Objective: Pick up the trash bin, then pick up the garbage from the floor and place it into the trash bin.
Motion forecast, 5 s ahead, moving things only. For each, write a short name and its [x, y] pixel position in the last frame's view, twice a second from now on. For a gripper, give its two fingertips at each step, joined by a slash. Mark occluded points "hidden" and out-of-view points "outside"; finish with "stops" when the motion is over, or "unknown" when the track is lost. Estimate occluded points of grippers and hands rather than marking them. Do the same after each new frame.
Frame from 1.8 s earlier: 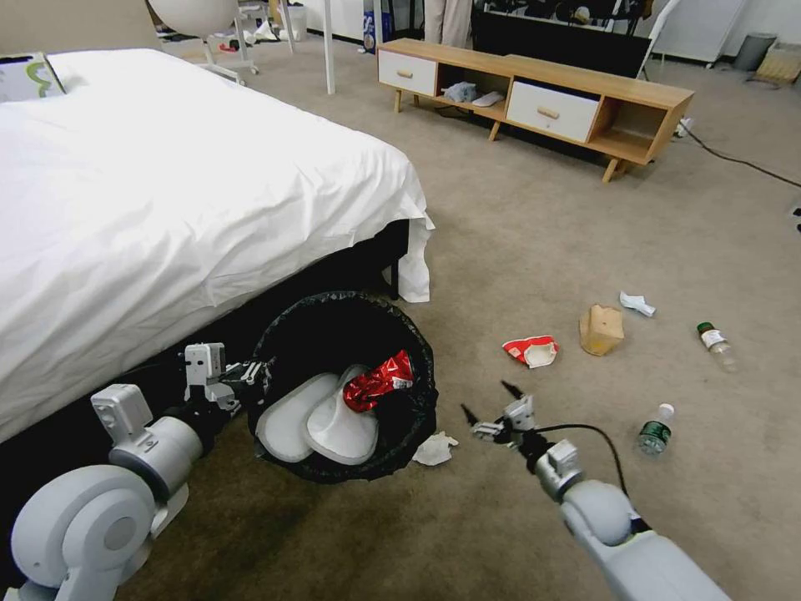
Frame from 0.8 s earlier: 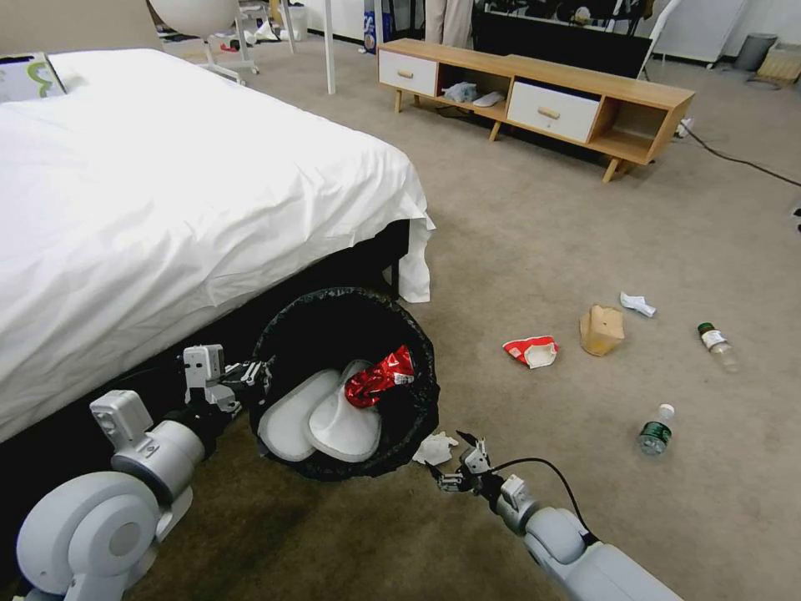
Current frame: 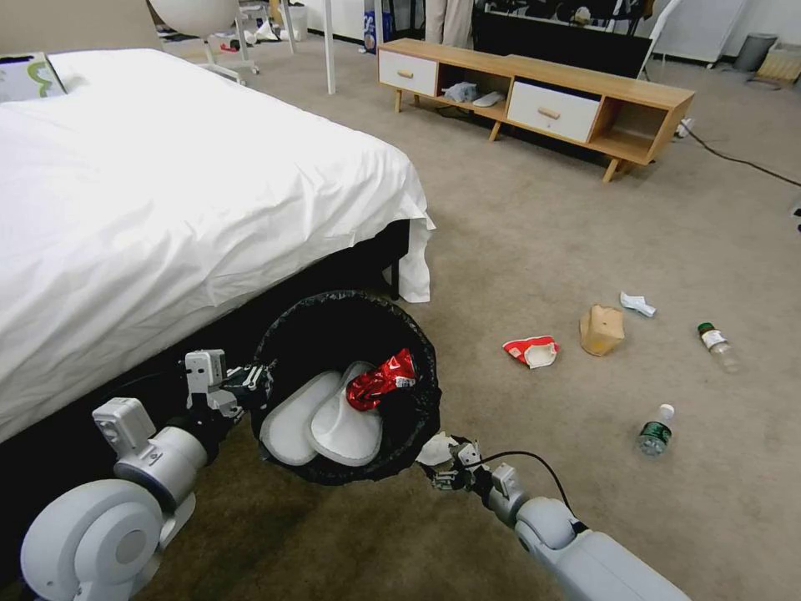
black lined trash bin: [347, 388] [347, 389] [347, 390] [348, 389] [347, 389] [346, 388] [344, 387] [345, 389] [347, 391] [369, 402] [391, 413]
crumpled white tissue: [434, 448] [434, 448] [434, 448] [434, 448] [438, 446] [443, 444] [447, 441] [494, 394] [552, 336] [518, 343] [484, 351]
crumpled red wrapper: [380, 381] [380, 382] [382, 382] [383, 381] [382, 380] [380, 379] [378, 378] [379, 380] [379, 383] [400, 396] [422, 410]
white slipper: [347, 416] [347, 417] [348, 417] [349, 417] [348, 416] [346, 415] [345, 415] [346, 418] [348, 422] [368, 433] [388, 444]
white slipper: [302, 417] [302, 419] [303, 420] [304, 419] [303, 419] [301, 418] [299, 417] [301, 420] [303, 424] [325, 432] [348, 440]
robot's left gripper: [279, 350]/[281, 350] [279, 352]/[280, 352] [279, 353]/[280, 353] [280, 352]/[282, 352] [279, 353]/[281, 352] [277, 352]/[278, 352] [274, 351]/[276, 351] [280, 349]/[282, 349] [275, 363]/[277, 363] [289, 380]/[290, 379] [337, 377]/[339, 376]
robot's right gripper: [454, 437]/[423, 463] [441, 436]/[410, 461] [446, 437]/[415, 460] [451, 444]/[423, 466] [442, 447]/[432, 455] [439, 450]/[439, 451] [453, 444]/[453, 444] [523, 406]/[523, 406] [570, 332]/[570, 332] [522, 304]/[522, 304] [484, 336]/[483, 336]

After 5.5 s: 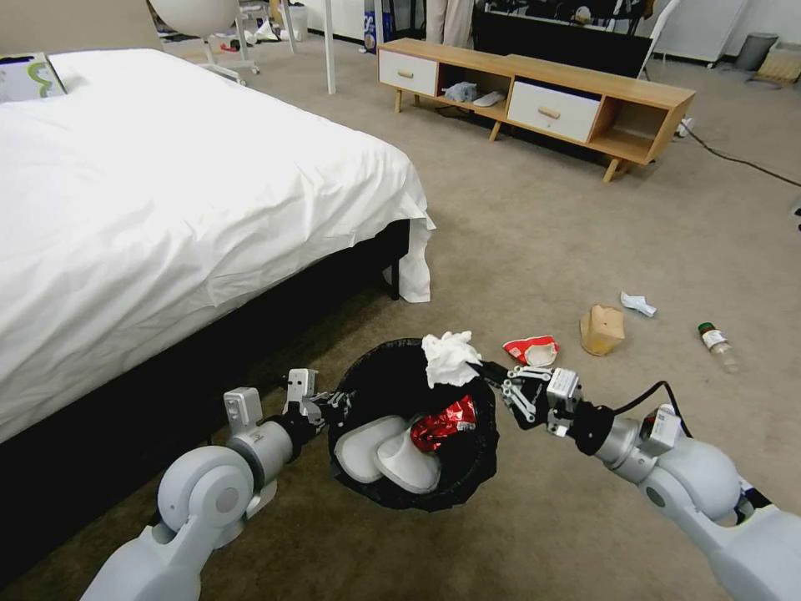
black lined trash bin: [413, 424] [411, 424] [409, 425] [408, 425] [400, 408] [374, 370] [347, 346] [326, 328] [331, 328] [337, 329] [338, 329]
crumpled white tissue: [449, 358] [444, 372] [438, 387] [421, 412] [417, 392] [393, 354] [364, 329] [340, 312] [346, 310] [352, 310] [354, 311]
clear bottle with green label and white cap: [656, 432] [656, 432] [656, 432] [656, 432] [656, 432] [656, 432] [656, 432] [656, 432] [654, 430] [635, 419] [600, 399]
crumpled red wrapper: [443, 423] [441, 424] [439, 425] [438, 425] [431, 404] [406, 365] [379, 339] [358, 321] [364, 321] [369, 321] [370, 322]
white slipper: [408, 456] [407, 455] [405, 456] [403, 457] [397, 438] [373, 401] [350, 374] [331, 355] [336, 356] stops
white slipper: [370, 448] [368, 449] [366, 450] [364, 449] [356, 434] [332, 400] [309, 377] [290, 361] [294, 361] stops
robot's left gripper: [358, 386]/[360, 386] [356, 386]/[357, 386] [354, 387]/[356, 387] [352, 384]/[353, 384] [341, 372]/[342, 372] [308, 335]/[310, 334] [268, 310]/[270, 310] [256, 303]/[258, 303] [261, 302]/[263, 302] stops
robot's right gripper: [474, 363]/[474, 363] [465, 379]/[465, 379] [469, 368]/[459, 386] [488, 357]/[464, 403] [527, 311]/[490, 358] [644, 269]/[583, 290] [742, 286]/[666, 286] [798, 313]/[714, 303] [780, 319]/[699, 309] [776, 319]/[696, 310] [772, 318]/[692, 310]

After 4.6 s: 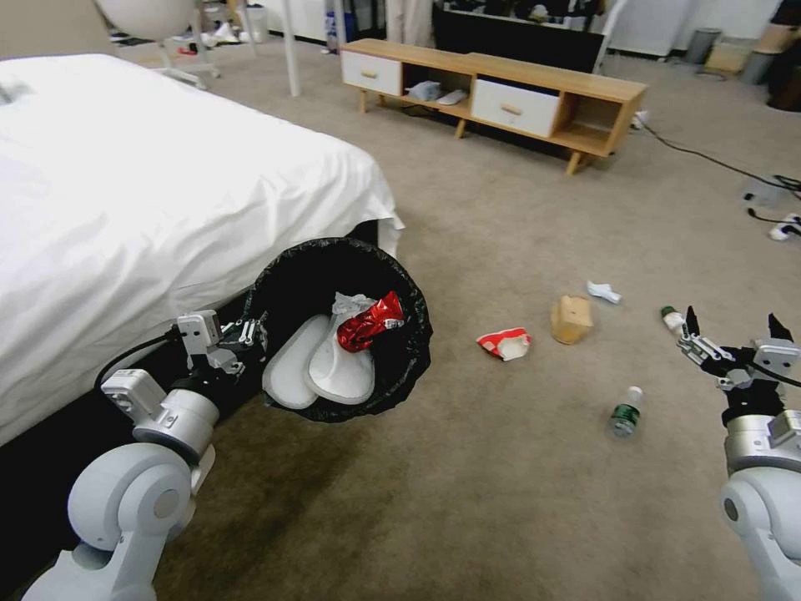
black lined trash bin: [338, 329] [338, 329] [336, 327] [336, 324] [337, 323] [337, 322] [337, 322] [337, 322] [337, 322] [345, 326] [357, 333]
crumpled white tissue: [354, 311] [354, 311] [352, 308] [354, 305] [354, 304] [354, 303] [354, 303] [354, 303] [354, 302] [363, 305] [377, 311]
clear bottle with green label and white cap: [626, 413] [593, 396] [564, 383] [557, 381] [557, 381] [557, 381] [558, 387] [565, 401] [571, 414] [574, 424] [581, 444]
crumpled red wrapper: [370, 322] [370, 322] [368, 319] [370, 315] [370, 314] [370, 313] [370, 313] [370, 314] [369, 313] [379, 318] [390, 327]
white slipper: [342, 358] [342, 358] [340, 356] [342, 353] [343, 352] [343, 351] [343, 351] [342, 351] [342, 350] [350, 356] [360, 366]
white slipper: [299, 362] [299, 362] [298, 360] [300, 357] [300, 356] [300, 354] [300, 354] [300, 355] [300, 355] [307, 357] [317, 363]
robot's left gripper: [267, 302]/[269, 302] [267, 303]/[268, 302] [264, 301]/[266, 301] [266, 300]/[268, 300] [266, 299]/[267, 298] [265, 298]/[267, 297] [265, 298]/[267, 298] [265, 299]/[267, 298] [265, 298]/[267, 298] [271, 300]/[273, 299] [286, 302]/[288, 302]
robot's right gripper: [775, 319]/[694, 310] [771, 319]/[691, 310] [760, 319]/[682, 312] [748, 316]/[671, 314] [759, 311]/[678, 311] [753, 314]/[673, 314] [750, 317]/[671, 316] [746, 317]/[669, 317] [742, 317]/[665, 316] [741, 317]/[664, 316] [735, 319]/[660, 318]

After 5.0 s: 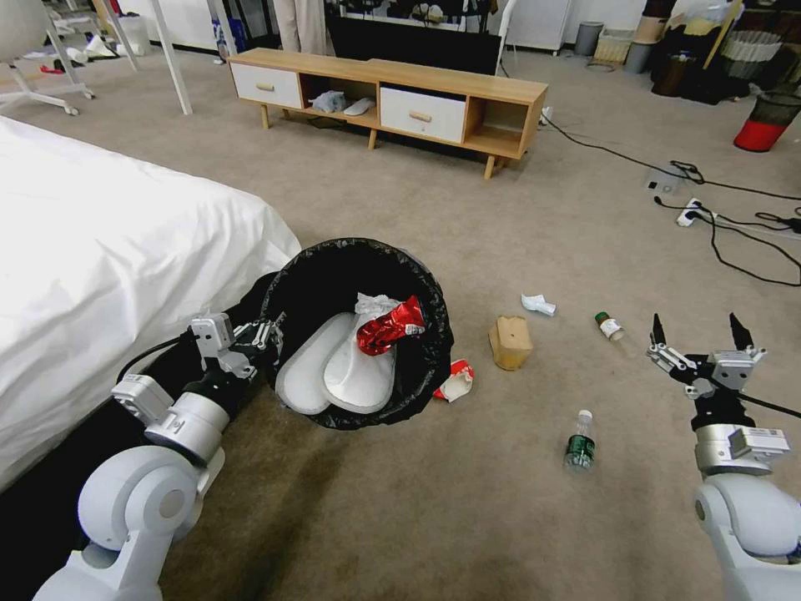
clear bottle with green label and white cap: [581, 444] [589, 473] [577, 468] [564, 463] [553, 458] [546, 460] [548, 471] stops

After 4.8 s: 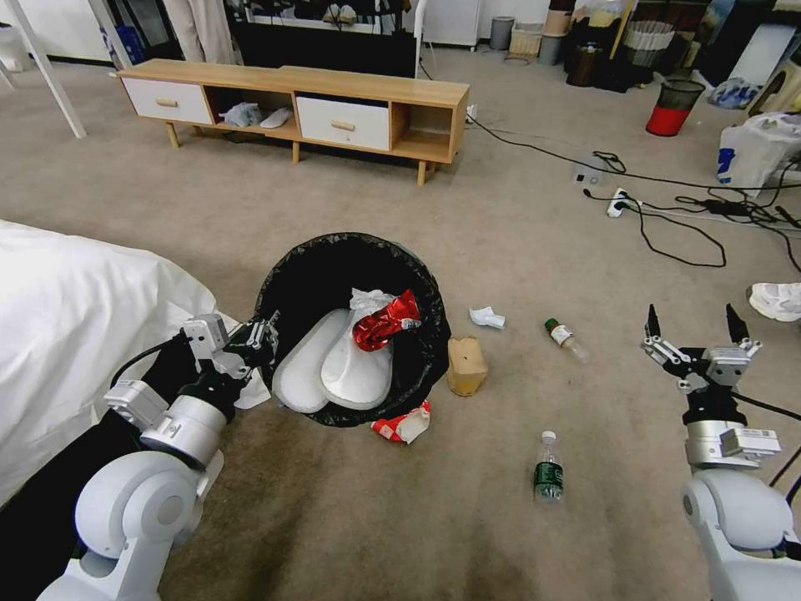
clear bottle with green label and white cap: [548, 471] [552, 481] [555, 492] [557, 498] stops
robot's right gripper: [732, 310]/[656, 309] [734, 309]/[657, 307] [726, 306]/[652, 305] [671, 359]/[614, 345] [626, 431]/[574, 419] [604, 457]/[555, 447] [596, 473]/[549, 463] [588, 486]/[542, 477] [579, 489]/[535, 480] [585, 490]/[541, 482] [577, 490]/[546, 484]

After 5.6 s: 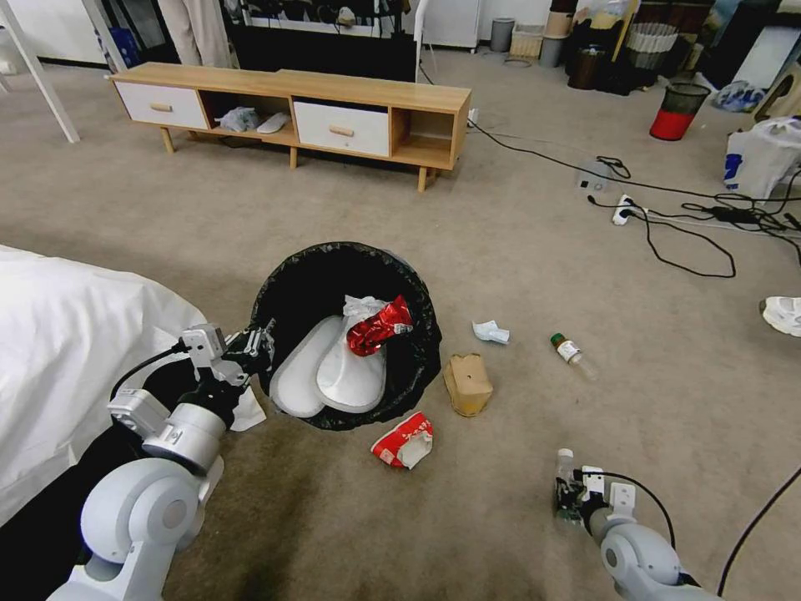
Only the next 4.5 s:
black lined trash bin: [347, 336] [343, 337] [345, 344] [360, 358] [399, 362] [448, 348] [483, 341] [511, 360] [514, 372] [508, 369]
crumpled white tissue: [364, 313] [360, 317] [362, 326] [376, 338] [413, 345] [463, 335] [495, 334] [517, 350] stops
clear bottle with green label and white cap: [567, 492] [589, 429] [595, 321] [547, 288] [521, 297] [518, 311] [522, 317] [521, 321] [524, 312] [496, 355]
crumpled red wrapper: [379, 327] [376, 329] [377, 337] [390, 351] [428, 358] [474, 349] [505, 346] [530, 366] [533, 377] [533, 370]
white slipper: [352, 366] [349, 367] [352, 374] [364, 388] [399, 394] [445, 383] [478, 376] [502, 396] [505, 408] [498, 405]
white slipper: [309, 366] [307, 369] [309, 377] [323, 389] [359, 391] [407, 378] [441, 370] [464, 386] [466, 398] [460, 397]
robot's left gripper: [275, 308]/[277, 308] [273, 313]/[274, 313] [278, 321]/[280, 321] [294, 333]/[296, 333] [331, 336]/[332, 336] [381, 321]/[382, 320] [425, 313]/[426, 312] [447, 328]/[449, 328] [449, 337]/[450, 337] [441, 337]/[443, 337]
robot's right gripper: [572, 481]/[561, 479] [594, 414]/[583, 413] [588, 306]/[575, 311] [542, 274]/[531, 286] [513, 282]/[504, 297] [510, 293]/[503, 311] [516, 300]/[509, 316] [514, 305]/[507, 320] [524, 296]/[508, 320] [541, 287]/[506, 337]

